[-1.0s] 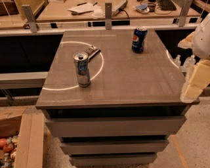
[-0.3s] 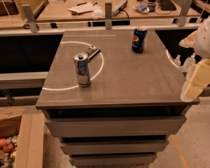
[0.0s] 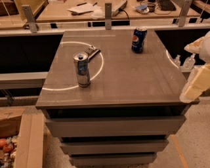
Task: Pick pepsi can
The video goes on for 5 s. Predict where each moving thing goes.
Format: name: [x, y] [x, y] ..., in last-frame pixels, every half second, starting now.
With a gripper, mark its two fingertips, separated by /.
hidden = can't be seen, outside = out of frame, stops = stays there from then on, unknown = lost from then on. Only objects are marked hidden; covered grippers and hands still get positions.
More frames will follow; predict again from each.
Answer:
blue pepsi can: [139, 40] [139, 40] [139, 40] [139, 40] [139, 40] [139, 40] [139, 40] [139, 40] [139, 38] [138, 36] [137, 30]
robot gripper: [184, 99]/[185, 48] [180, 88]/[195, 47] [177, 76]/[199, 43] [170, 66]/[192, 39] [164, 57]/[186, 35] [155, 51]/[177, 34] [146, 48]/[167, 33] [138, 44]/[155, 31] [133, 39]/[142, 30] [132, 36]/[142, 26] [131, 31]/[141, 21]

